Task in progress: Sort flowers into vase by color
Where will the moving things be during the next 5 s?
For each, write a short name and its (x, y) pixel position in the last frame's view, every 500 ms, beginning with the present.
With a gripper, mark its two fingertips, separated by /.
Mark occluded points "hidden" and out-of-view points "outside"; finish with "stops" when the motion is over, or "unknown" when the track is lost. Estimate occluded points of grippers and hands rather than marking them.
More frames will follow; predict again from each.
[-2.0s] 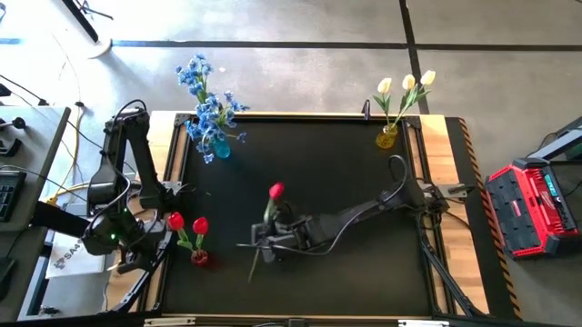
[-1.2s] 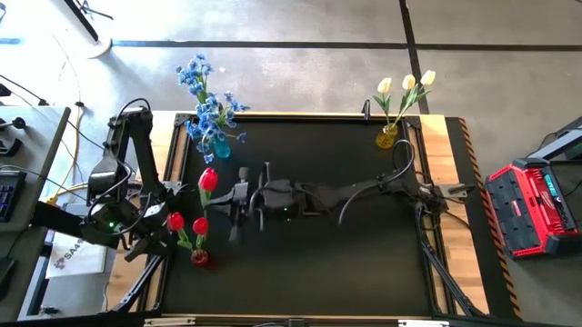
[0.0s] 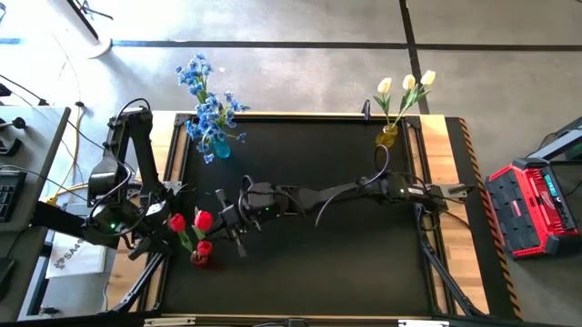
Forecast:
left gripper: (169, 254)/(171, 252) (169, 254)/(171, 252) (169, 254)/(171, 252) (169, 254)/(170, 251) (167, 252)/(169, 249) (170, 233)/(172, 230) (183, 195)/(184, 193) (189, 186)/(189, 183) (190, 197)/(190, 194) (217, 203)/(217, 200) (228, 186)/(228, 183)
right gripper: (202, 239)/(200, 235) (202, 239)/(198, 230) (198, 237)/(192, 223) (197, 229)/(192, 214) (202, 213)/(198, 199) (218, 194)/(217, 190) (246, 187)/(246, 184) (276, 179)/(276, 176) (300, 186)/(300, 183) (295, 206)/(295, 203) (296, 211)/(297, 208)

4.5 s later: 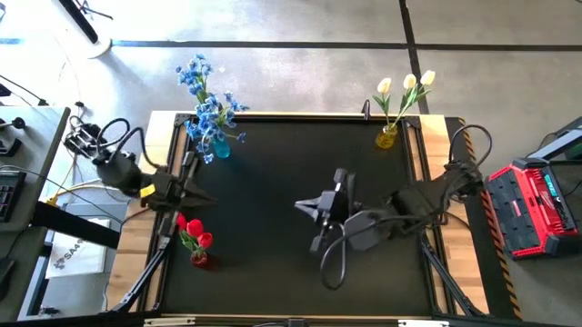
left gripper: (217, 203)/(217, 200) (228, 186)/(228, 183) (232, 184)/(232, 182) (234, 181)/(234, 180) (233, 183)/(233, 181) (231, 185)/(231, 184) (227, 183)/(227, 181) (228, 186)/(228, 184) (229, 189)/(229, 188) stops
right gripper: (295, 206)/(295, 203) (296, 211)/(297, 208) (328, 190)/(328, 188) (349, 177)/(349, 175) (360, 175)/(360, 172) (370, 176)/(370, 174) (370, 181)/(370, 179) (370, 182)/(370, 180) (368, 183)/(368, 181) stops

